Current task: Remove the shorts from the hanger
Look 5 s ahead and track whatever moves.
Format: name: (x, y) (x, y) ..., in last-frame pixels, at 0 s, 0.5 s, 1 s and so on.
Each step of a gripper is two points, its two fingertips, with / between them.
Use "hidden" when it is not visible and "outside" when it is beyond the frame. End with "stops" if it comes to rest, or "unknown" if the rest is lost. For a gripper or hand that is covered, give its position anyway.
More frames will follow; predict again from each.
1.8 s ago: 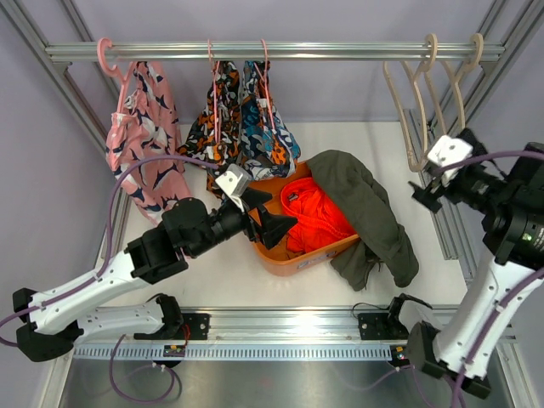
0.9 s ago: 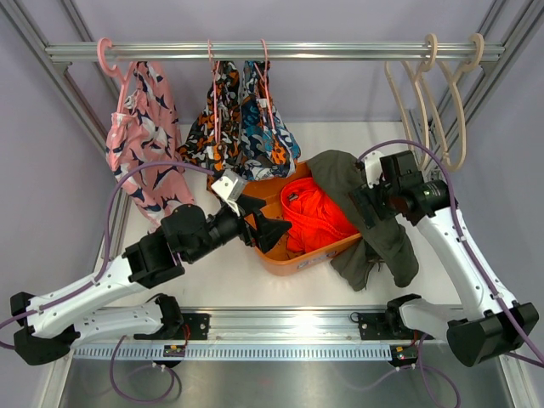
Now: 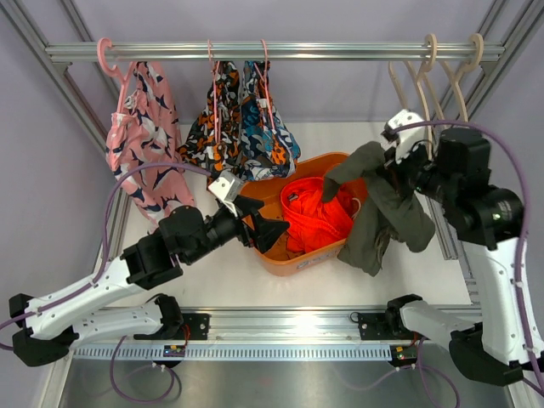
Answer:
olive green shorts: (380, 207) (334, 125) (352, 186) (337, 200) (330, 206) stops
robot's left gripper: (264, 203)/(288, 222) (255, 199)/(280, 218) (246, 199)/(272, 217) (253, 202)/(280, 220) (253, 195)/(281, 211) (252, 194)/(280, 211) (240, 196)/(269, 207) (231, 206)/(259, 213) (226, 206)/(254, 212) stops
robot's right gripper: (380, 167)/(380, 167) (367, 89)/(367, 89) (359, 153)/(359, 153) (328, 171)/(328, 171) (330, 194)/(330, 194) (323, 201)/(331, 192) (316, 152)/(332, 133) (257, 123)/(277, 114) (259, 89)/(264, 88) (258, 86)/(264, 85) (256, 82)/(256, 82)

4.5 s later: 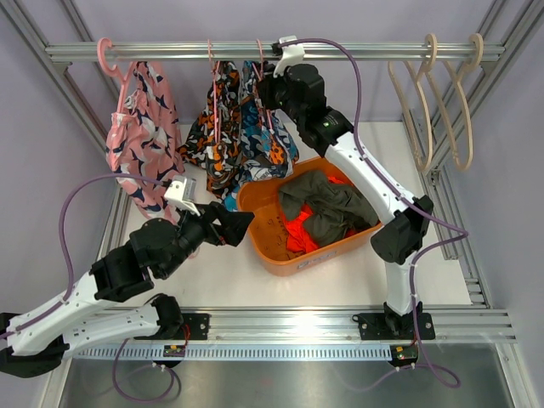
blue and orange patterned shorts: (262, 139) (261, 134) (272, 150) (270, 169) (248, 180) (229, 211) (231, 229) (247, 250) stops
thin pink wire hanger: (263, 93) (259, 87) (268, 111) (274, 133) (267, 136) (244, 151) (237, 159) (236, 188) (236, 189) (237, 188) (242, 192)
robot's left gripper: (225, 207)/(252, 213) (225, 207)/(252, 213) (224, 207)/(251, 212) (206, 189)/(232, 187) (150, 185)/(162, 198) (117, 184)/(129, 202) (119, 185)/(134, 201) (172, 192)/(195, 183) (190, 204)/(209, 185) (196, 193)/(210, 179) (188, 189)/(189, 189)
robot's right gripper: (258, 87)/(263, 85) (256, 78)/(256, 78) (270, 108)/(270, 108) (282, 142)/(282, 142) (283, 129)/(283, 129) (280, 96)/(280, 96) (243, 146)/(243, 146) (232, 181)/(232, 181) (233, 179)/(233, 179) (235, 178)/(235, 178) (244, 181)/(244, 181)

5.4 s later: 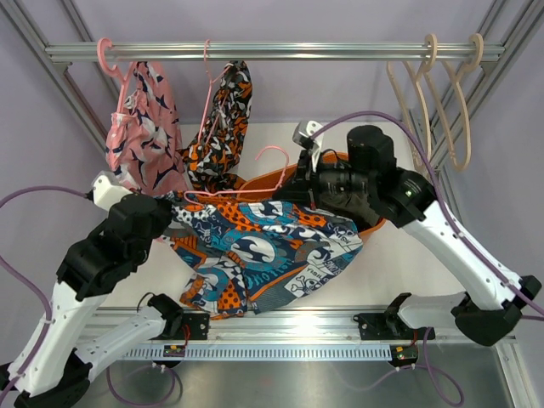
blue and orange patterned shorts: (257, 251) (258, 250) (253, 253) (247, 252) (241, 252) (241, 252) (241, 252) (241, 252) (242, 252) (245, 253) (248, 254)
thin pink wire hanger: (269, 201) (259, 181) (203, 129) (206, 128) (296, 142) (292, 122) (308, 99) (372, 102) (384, 106) stops
robot's left gripper: (166, 202)/(167, 201) (181, 205)/(181, 205) (193, 202)/(194, 201) (176, 195)/(176, 195) (168, 200)/(168, 200) (169, 202)/(170, 202) (173, 204)/(174, 204) (176, 202)/(177, 202) (182, 200)/(182, 200) (190, 197)/(190, 197) (208, 201)/(208, 201)
robot's right gripper: (274, 194)/(274, 194) (267, 176)/(267, 176) (205, 112)/(205, 112) (212, 112)/(212, 112) (300, 126)/(300, 126) (287, 108)/(287, 108) (304, 79)/(304, 79) (371, 86)/(371, 86) (379, 91)/(387, 91) (366, 110)/(399, 96) (333, 218)/(336, 179)

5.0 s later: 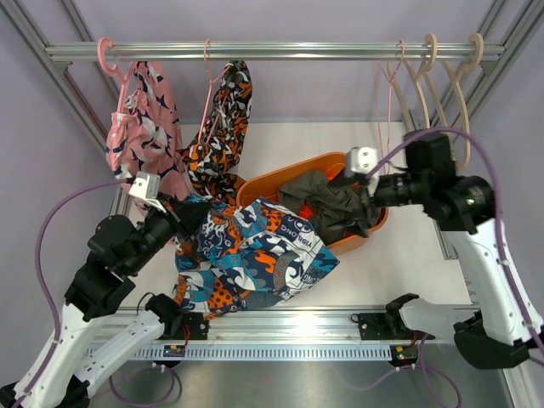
blue and orange patterned shorts: (248, 254) (251, 259) (250, 260) (248, 261) (244, 262) (241, 263) (256, 234) (318, 165) (335, 158) (307, 179) (310, 206)
robot's left gripper: (210, 202)/(211, 202) (220, 240)/(243, 245) (172, 214)/(198, 223) (151, 224)/(178, 226) (141, 228)/(167, 230) (139, 230)/(164, 233) (145, 222)/(170, 232) (158, 213)/(184, 224) (165, 210)/(190, 221) (182, 206)/(207, 217) (188, 207)/(212, 218)
robot's right gripper: (327, 224)/(328, 186) (294, 229)/(290, 195) (283, 280)/(262, 246) (226, 291)/(218, 257) (214, 274)/(215, 244) (215, 285)/(215, 285) (218, 195)/(218, 195) (324, 58)/(324, 58) (312, 74)/(312, 74) (247, 103)/(247, 103) (324, 190)/(324, 190)

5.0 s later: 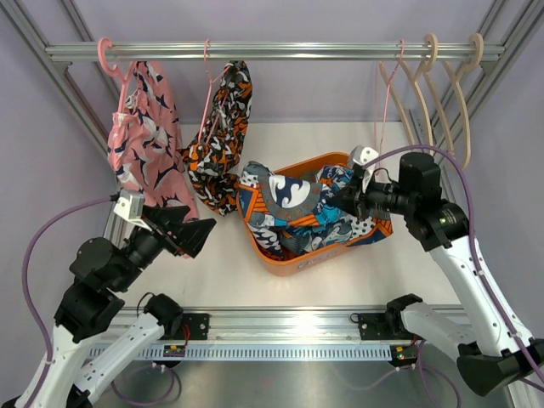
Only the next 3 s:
robot's left gripper: (190, 207)/(215, 218) (206, 204)/(228, 216) (209, 206)/(232, 217) (205, 202)/(228, 214) (194, 206)/(218, 216) stops
robot's right gripper: (326, 199)/(326, 199) (318, 222)/(318, 222) (314, 223)/(318, 217) (303, 166)/(308, 155) (249, 201)/(251, 199) (282, 213)/(284, 213) (286, 183)/(301, 166)

